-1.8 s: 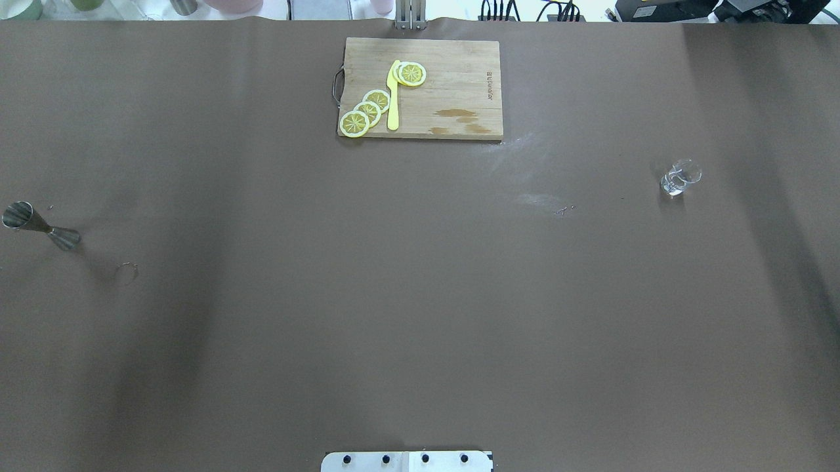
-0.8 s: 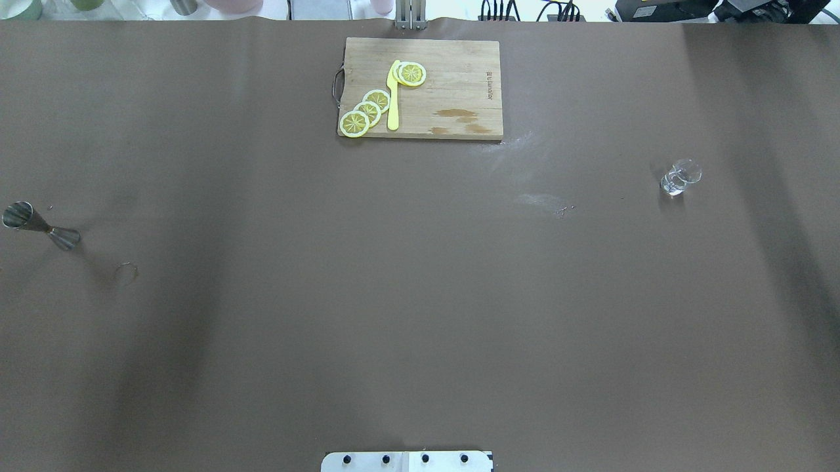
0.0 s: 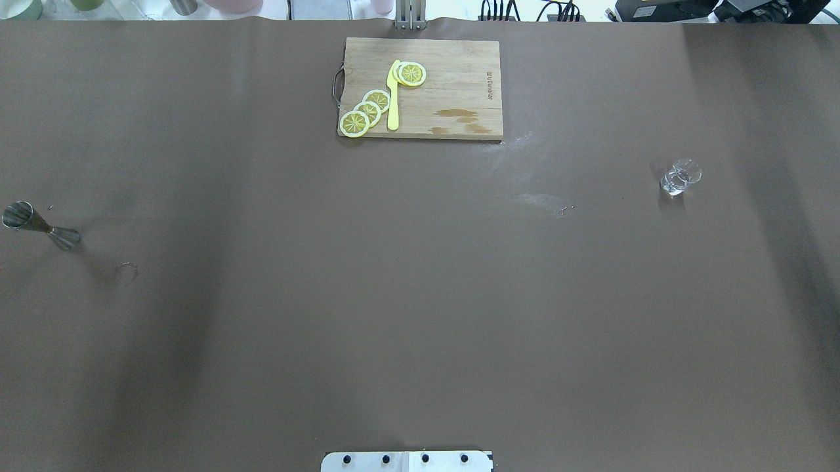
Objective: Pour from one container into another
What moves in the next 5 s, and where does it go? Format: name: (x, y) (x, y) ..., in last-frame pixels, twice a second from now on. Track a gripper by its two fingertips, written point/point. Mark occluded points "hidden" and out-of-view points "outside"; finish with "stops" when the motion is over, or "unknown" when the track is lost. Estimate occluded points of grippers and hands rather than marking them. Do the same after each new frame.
robot's right gripper: outside outside (812, 125)/outside (751, 145)/(781, 113) (736, 172)/(758, 139) (714, 178)/(733, 145) (701, 178)/(719, 146) (698, 176)/(716, 143) (688, 161)/(708, 128) (691, 159)/(712, 128) (679, 165)/(701, 135)

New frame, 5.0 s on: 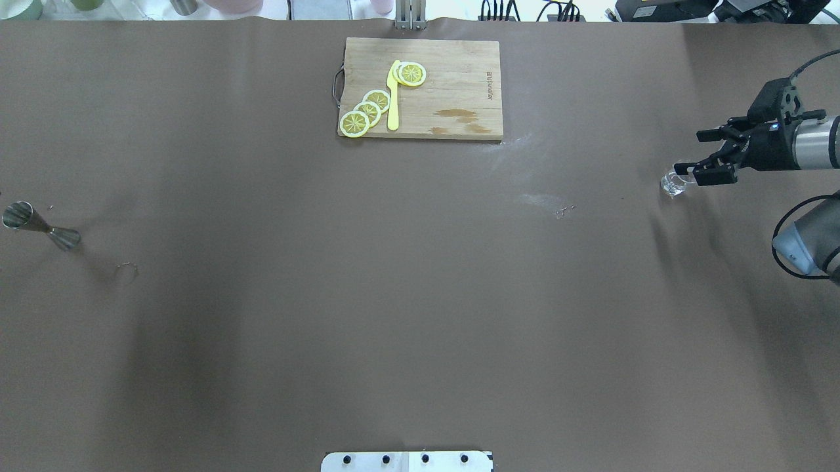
small clear glass cup: (680, 178) (680, 178) (680, 178) (680, 178) (680, 178) (680, 178) (680, 178) (680, 178) (678, 180) (673, 178) (649, 159)
robot's left gripper: outside outside/(14, 189) outside/(25, 201) outside/(43, 204) outside/(41, 206) outside/(43, 207) outside/(39, 211) outside/(44, 212) (11, 221)/(65, 211) (15, 222)/(69, 212) (9, 220)/(64, 211)
robot's right gripper: (678, 166)/(699, 136) (668, 179)/(688, 149) (673, 182)/(693, 151) (673, 177)/(694, 147) (673, 180)/(695, 151) (672, 181)/(694, 153) (670, 186)/(692, 158) (663, 186)/(683, 160) (662, 181)/(675, 165) (660, 179)/(672, 163) (637, 160)/(649, 145)

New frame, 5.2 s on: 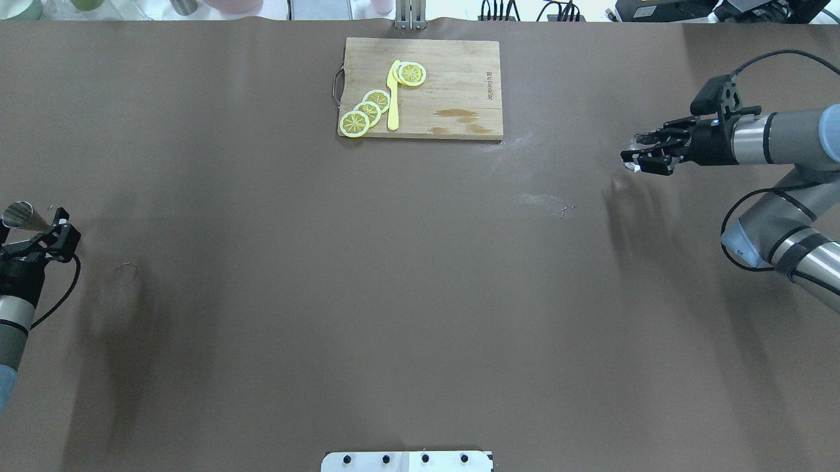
small clear glass cup: (639, 152) (615, 135) (591, 118) (571, 106) (567, 111) (562, 116) (557, 122) (555, 129) (552, 137) (548, 141) (540, 139)
robot's left gripper: (8, 221)/(63, 211) (10, 224)/(64, 214) (16, 228)/(67, 219) (21, 230)/(68, 221) (31, 224)/(60, 219) (32, 226)/(60, 221) (31, 227)/(58, 222) (33, 228)/(58, 223) (43, 225)/(54, 223) (43, 221)/(54, 219) (48, 216)/(60, 214)
robot's right gripper: (624, 152)/(636, 137) (585, 124)/(598, 109) (569, 112)/(583, 96) (555, 108)/(568, 91) (546, 126)/(559, 109) (538, 133)/(550, 115) (543, 120)/(555, 100) (541, 131)/(551, 109) (534, 152)/(542, 129) (533, 148)/(543, 124) (525, 145)/(536, 121)

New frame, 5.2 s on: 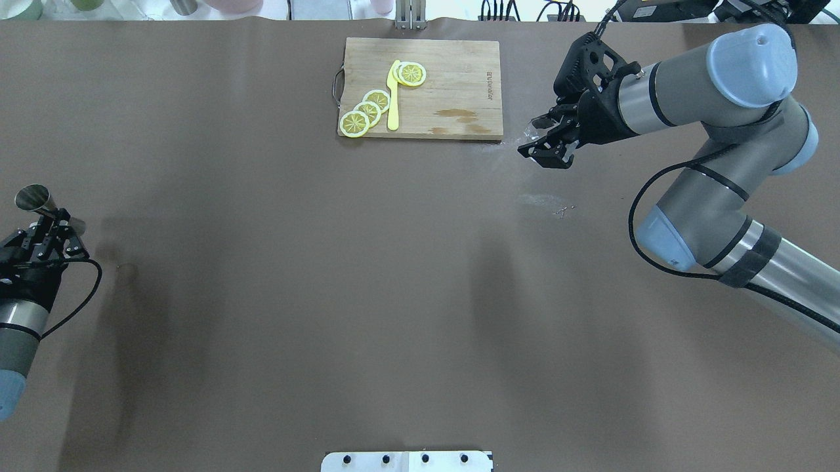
small clear glass cup: (538, 139) (534, 147) (530, 153) (534, 153) (543, 149) (554, 155) (540, 138) (529, 116) (528, 108) (527, 100) (527, 92)
metal double-cone jigger: (49, 211) (86, 177) (130, 135) (187, 99) (261, 69) (325, 49) (378, 71) (415, 89) (434, 98) (458, 102) (483, 102)
robot's left gripper: (53, 211)/(66, 210) (79, 186)/(93, 187) (129, 137)/(143, 139) (189, 98)/(203, 102) (255, 69)/(267, 75) (314, 51)/(325, 57) (366, 72)/(376, 79) (402, 93)/(412, 100) (420, 97)/(430, 104) (438, 106)/(448, 112) (468, 102)/(477, 109)
robot's right gripper: (523, 148)/(535, 124) (516, 158)/(527, 134) (513, 161)/(524, 137) (518, 161)/(529, 137) (528, 155)/(539, 132) (539, 161)/(549, 136) (526, 148)/(537, 122) (512, 125)/(525, 98) (513, 116)/(527, 90) (514, 110)/(528, 84) (505, 102)/(520, 76)

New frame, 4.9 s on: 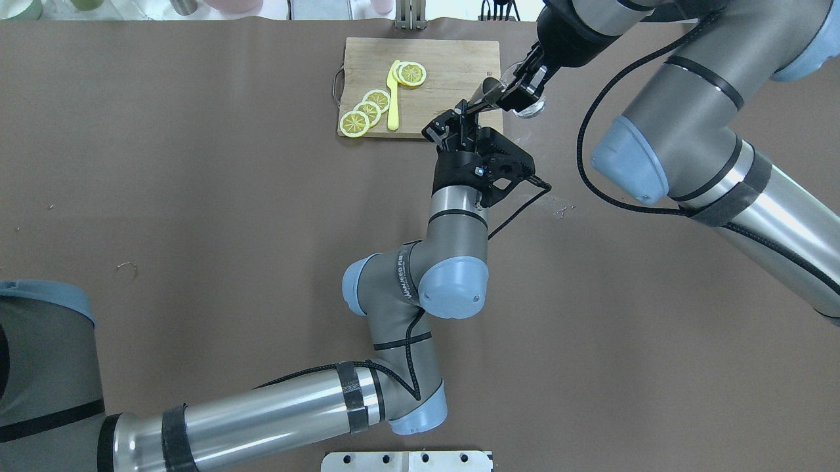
small clear glass cup: (524, 92) (538, 92) (551, 93) (542, 91) (535, 87) (531, 86) (529, 87) hidden hidden hidden hidden
robot's right gripper: (504, 102)/(519, 76) (519, 103)/(534, 78) (530, 102)/(545, 76) (522, 101)/(538, 76) (513, 94)/(529, 69) (512, 90)/(529, 65) (509, 96)/(526, 71) stops

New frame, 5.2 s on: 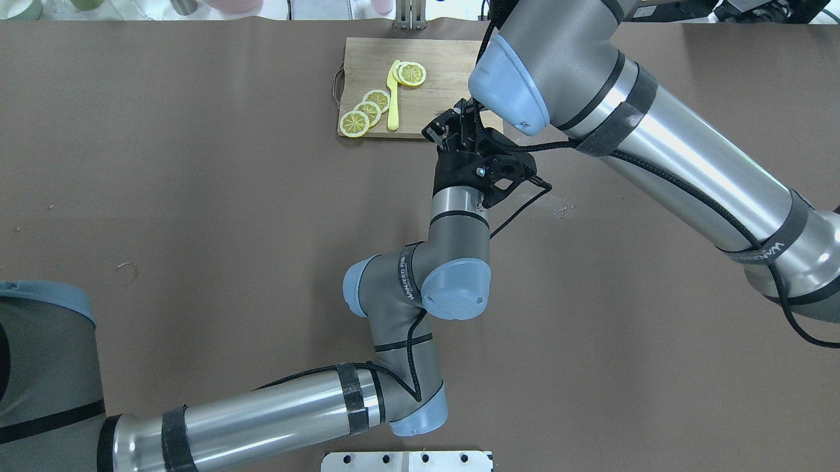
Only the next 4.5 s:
small clear glass cup: hidden hidden hidden hidden hidden hidden hidden hidden (626, 106) (644, 115)
metal double-cone jigger: (480, 101) (479, 102) (479, 102) (479, 102) (479, 102) (479, 102) (456, 97) (433, 92) (403, 87) (346, 85)
robot's left gripper: (463, 102)/(472, 108) (462, 102)/(471, 108) (462, 102)/(471, 109) (462, 102)/(471, 109) (462, 102)/(471, 109) (461, 102)/(470, 109) (453, 103)/(462, 110) (430, 99)/(439, 105) (390, 88)/(401, 94) (334, 87)/(346, 91)
robot's right gripper: (508, 100)/(524, 75) (504, 96)/(520, 71) (505, 94)/(520, 69) (505, 94)/(521, 69) (504, 90)/(519, 65) (511, 93)/(526, 67) (536, 97)/(550, 68) (575, 101)/(589, 73) (606, 112)/(624, 89) (626, 119)/(644, 101)

